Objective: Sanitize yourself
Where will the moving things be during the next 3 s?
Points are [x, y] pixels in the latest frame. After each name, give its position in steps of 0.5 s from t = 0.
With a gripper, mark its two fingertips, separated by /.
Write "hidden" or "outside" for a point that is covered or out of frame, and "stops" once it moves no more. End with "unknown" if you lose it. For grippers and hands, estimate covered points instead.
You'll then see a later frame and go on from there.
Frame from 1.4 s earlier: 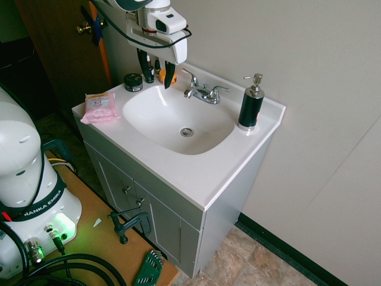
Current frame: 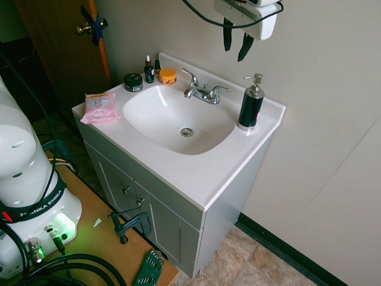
gripper: [242, 59]/[229, 48] [254, 65]/[246, 58] [260, 71]/[259, 70] [259, 74]/[259, 74] [260, 77]/[260, 77] [254, 63]/[254, 63] [222, 63]/[222, 63]

